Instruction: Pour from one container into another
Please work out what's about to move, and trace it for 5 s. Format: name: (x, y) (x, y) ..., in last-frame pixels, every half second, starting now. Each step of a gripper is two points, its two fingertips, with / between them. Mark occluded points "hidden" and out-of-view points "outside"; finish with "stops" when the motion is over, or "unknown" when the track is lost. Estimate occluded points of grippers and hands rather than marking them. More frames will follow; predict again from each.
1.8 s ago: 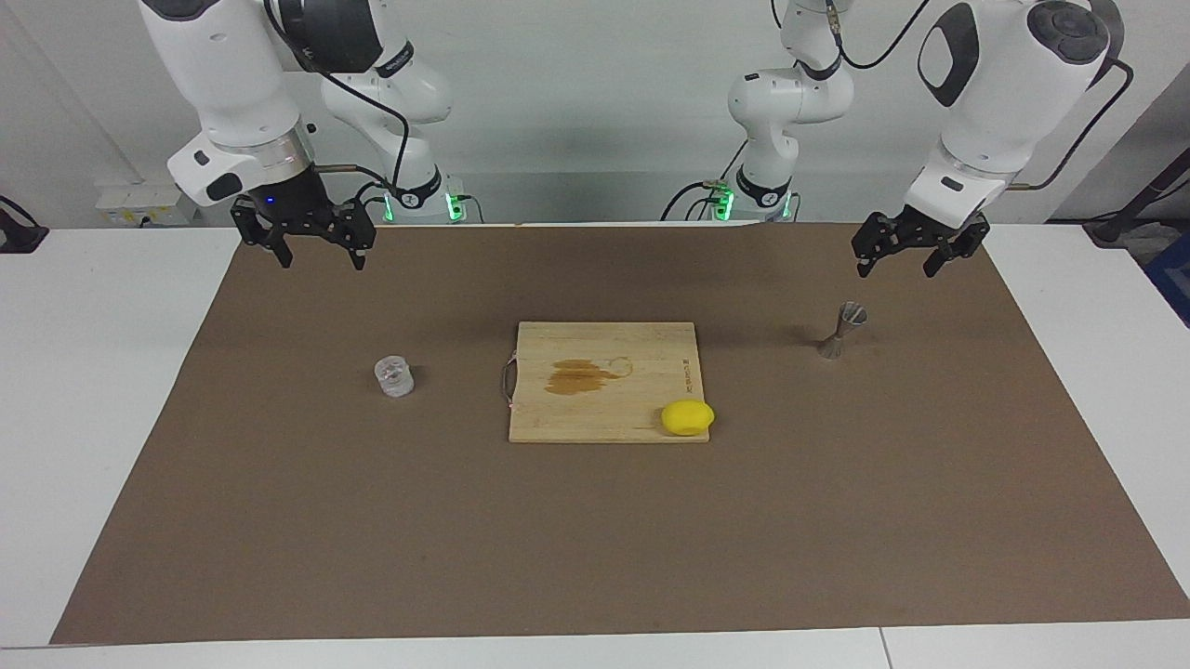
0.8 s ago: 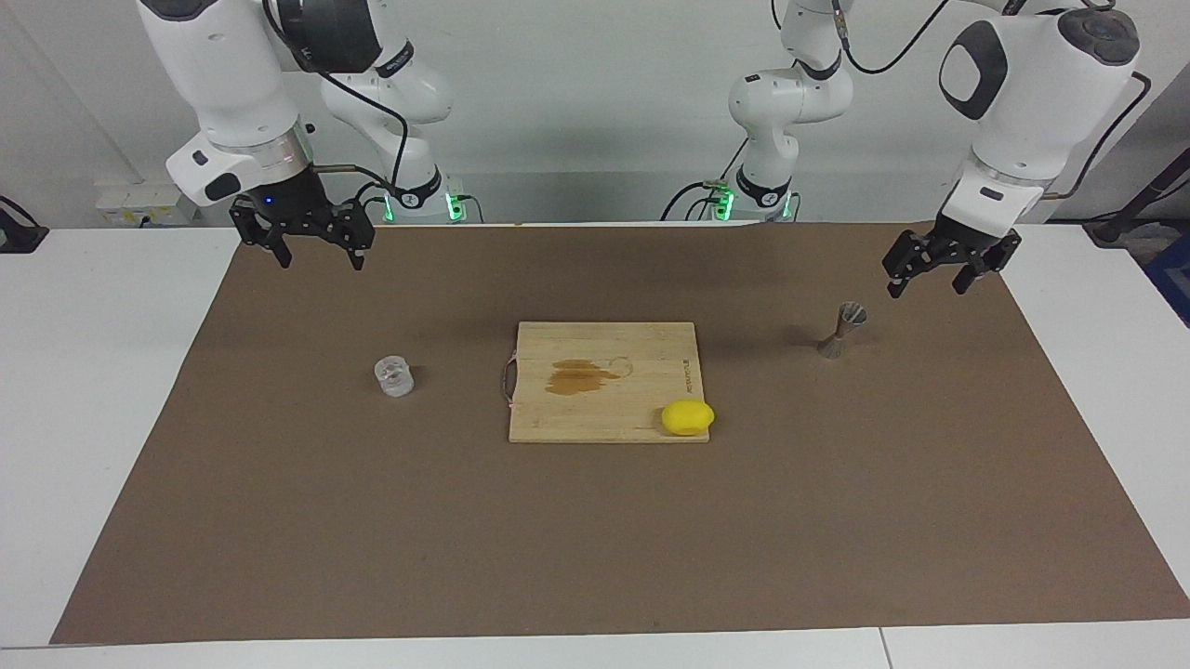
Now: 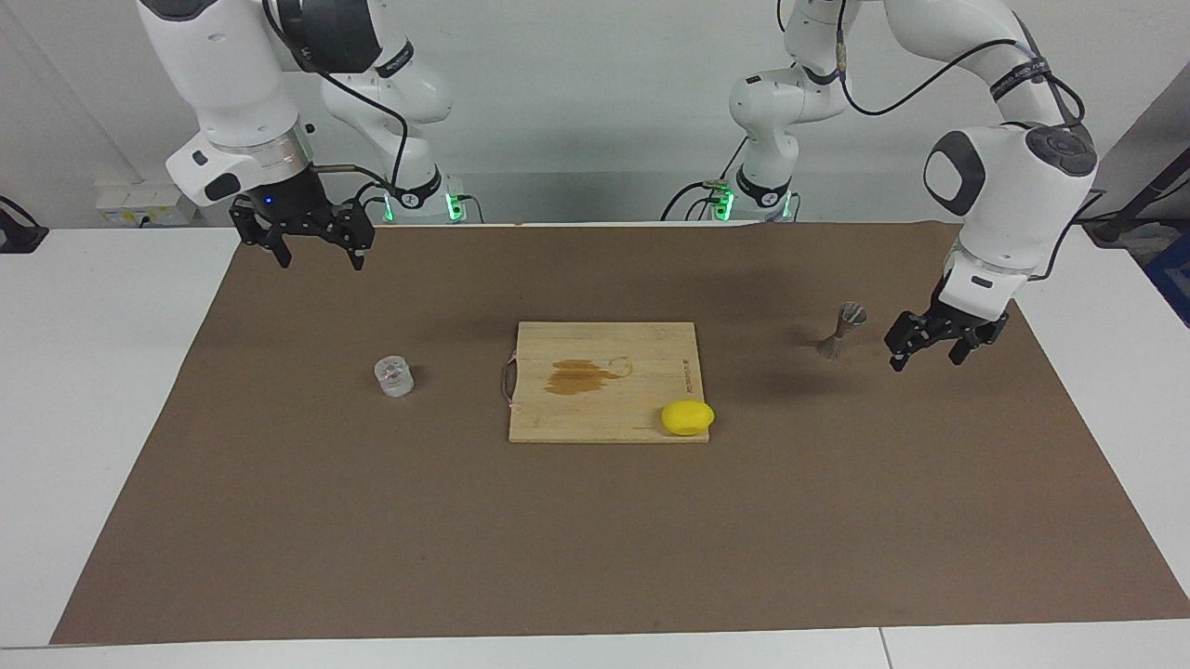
robot's left gripper: (900, 366)/(954, 360) (903, 372)/(957, 365) (866, 347)/(917, 338) (883, 332)/(926, 324) (927, 320)/(955, 330) (933, 309)/(952, 349) (904, 303)/(921, 351) (883, 300)/(900, 346) (864, 302)/(883, 343) (843, 299)/(859, 341) (841, 295)/(857, 337)

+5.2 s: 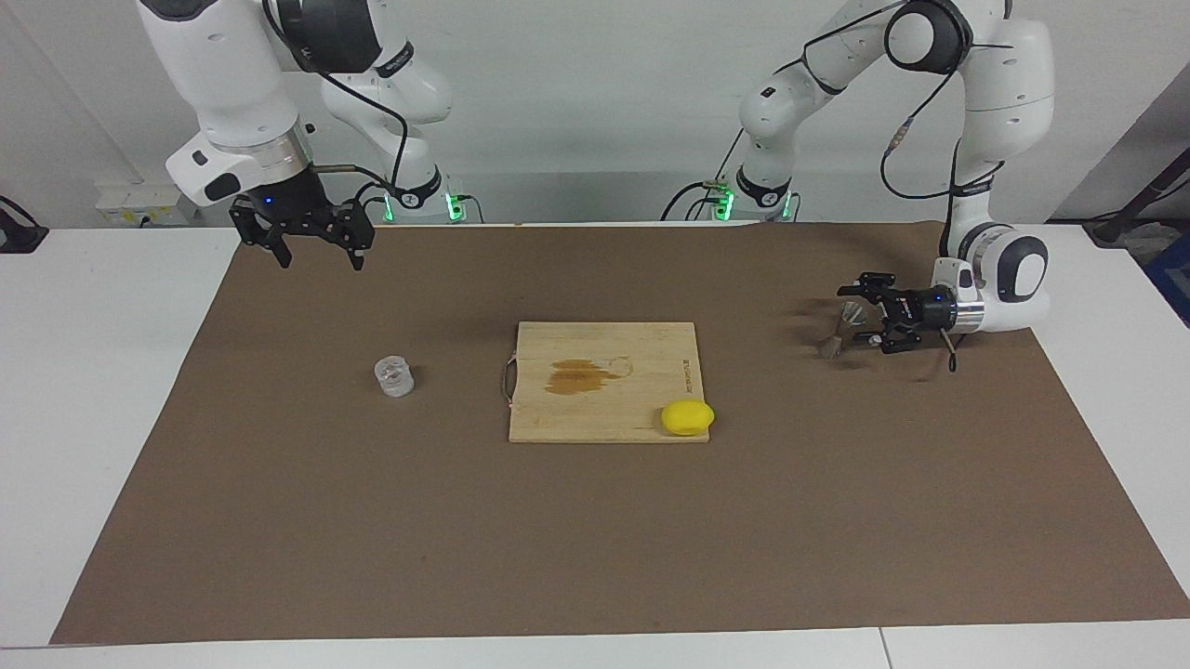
metal jigger: (842, 329) (842, 329) (841, 331) (835, 333) (792, 338) (732, 329) (679, 323) (626, 334) (589, 343) (583, 362) (587, 366)
robot's left gripper: (841, 294)/(857, 336) (838, 300)/(848, 330) (835, 304)/(843, 327) (830, 306)/(838, 329) (791, 306)/(797, 331) (725, 300)/(730, 325) (670, 297)/(675, 323) (614, 308)/(622, 335) (572, 322)/(585, 348) (565, 342)/(578, 367) (566, 347)/(580, 371)
robot's right gripper: (289, 262)/(356, 264) (289, 262)/(356, 264) (289, 262)/(356, 264) (289, 262)/(356, 264) (289, 262)/(356, 264) (289, 262)/(356, 264) (289, 262)/(356, 264) (283, 260)/(349, 265) (305, 279)/(354, 303) (327, 320)/(352, 357) (342, 350)/(358, 390)

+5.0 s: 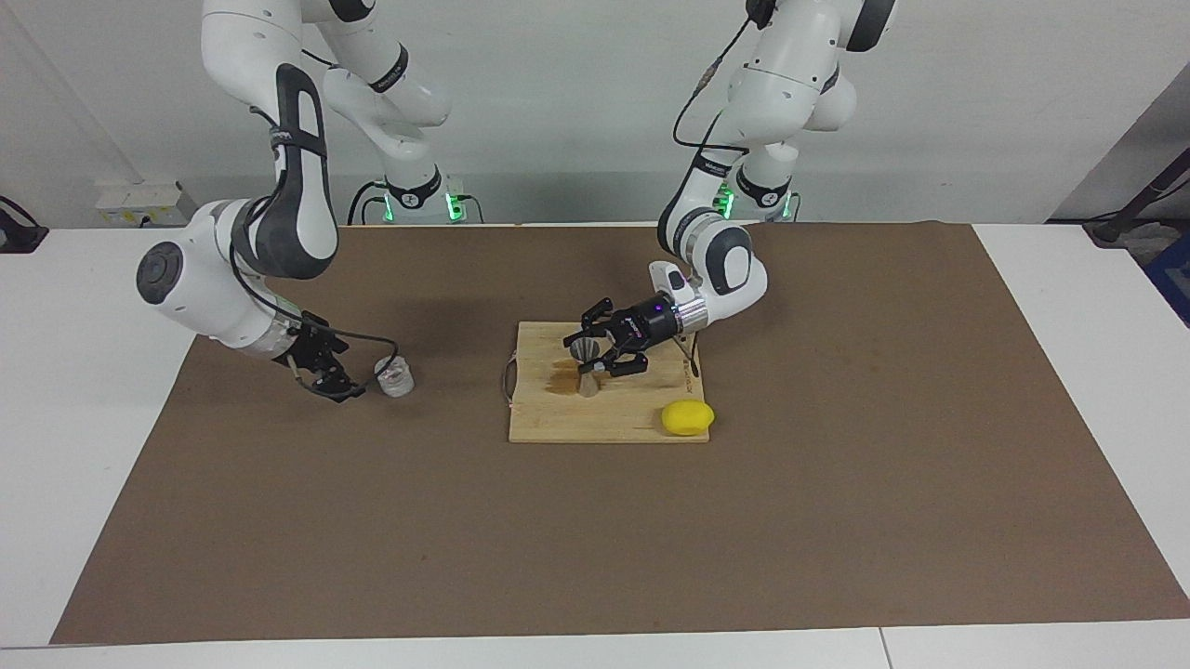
small clear glass: (394, 375) (394, 375) (394, 375) (394, 375) (394, 375) (401, 375) (455, 367) (530, 354) (558, 347) stops
robot's left gripper: (566, 347)/(580, 371) (564, 318)/(588, 360) (626, 283)/(656, 321) (780, 279)/(805, 318) (888, 286)/(907, 330) (928, 290)/(960, 337) (940, 301)/(988, 338) (925, 317)/(981, 333) (917, 264)/(977, 265) (917, 228)/(978, 229) (918, 221)/(979, 220)
robot's right gripper: (345, 352)/(360, 391) (367, 365)/(380, 405) (379, 363)/(392, 402) (387, 363)/(399, 401) (395, 371)/(402, 393) (396, 372)/(401, 395) (453, 361)/(456, 386) (534, 352)/(533, 377) (546, 346)/(550, 370) (550, 339)/(558, 361) (548, 342)/(561, 363)

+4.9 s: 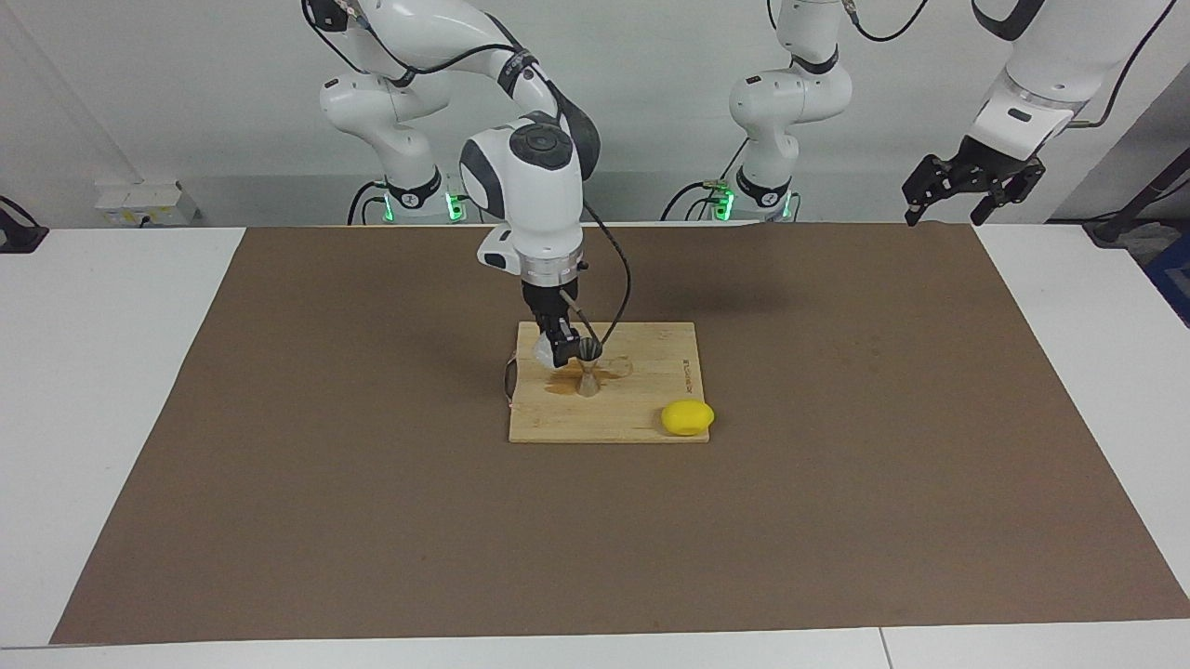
small clear glass: (556, 347) (560, 346) (561, 346) (561, 346) (560, 348) (560, 351) (549, 359) (523, 365) (446, 378) (415, 385) (415, 388)
robot's left gripper: (915, 220)/(976, 219) (920, 229)/(982, 228) (918, 252)/(980, 251) (910, 259)/(971, 257) stops
robot's right gripper: (548, 342)/(559, 363) (552, 342)/(567, 361) (553, 341)/(569, 360) (551, 342)/(567, 361) (549, 343)/(564, 363) (555, 346)/(568, 366) (548, 351)/(558, 373) (515, 361)/(524, 383) (448, 375)/(451, 399) (419, 379)/(419, 404) (410, 367)/(409, 412)

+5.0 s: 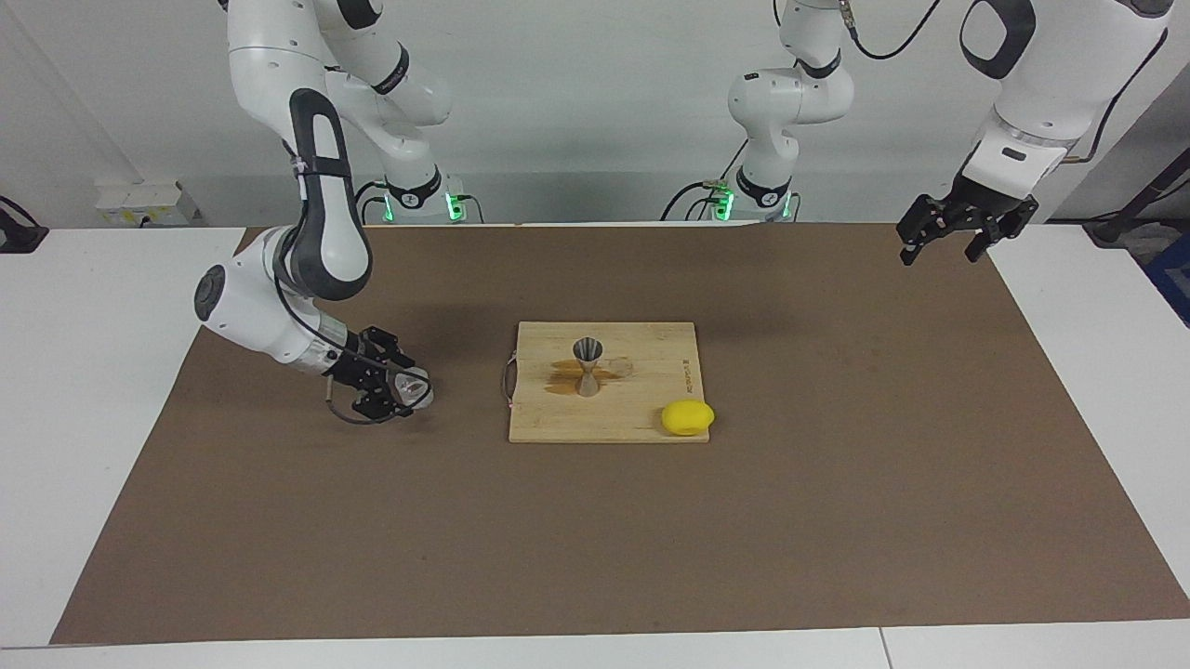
robot's right gripper: (410, 368)/(409, 412) (381, 357)/(396, 392) (362, 352)/(408, 364) (344, 295)/(404, 302) (319, 260)/(386, 264) (316, 259)/(384, 260) (306, 255)/(373, 258) (299, 255)/(366, 258) (298, 255)/(365, 258) (291, 254)/(358, 258) (280, 253)/(348, 258)

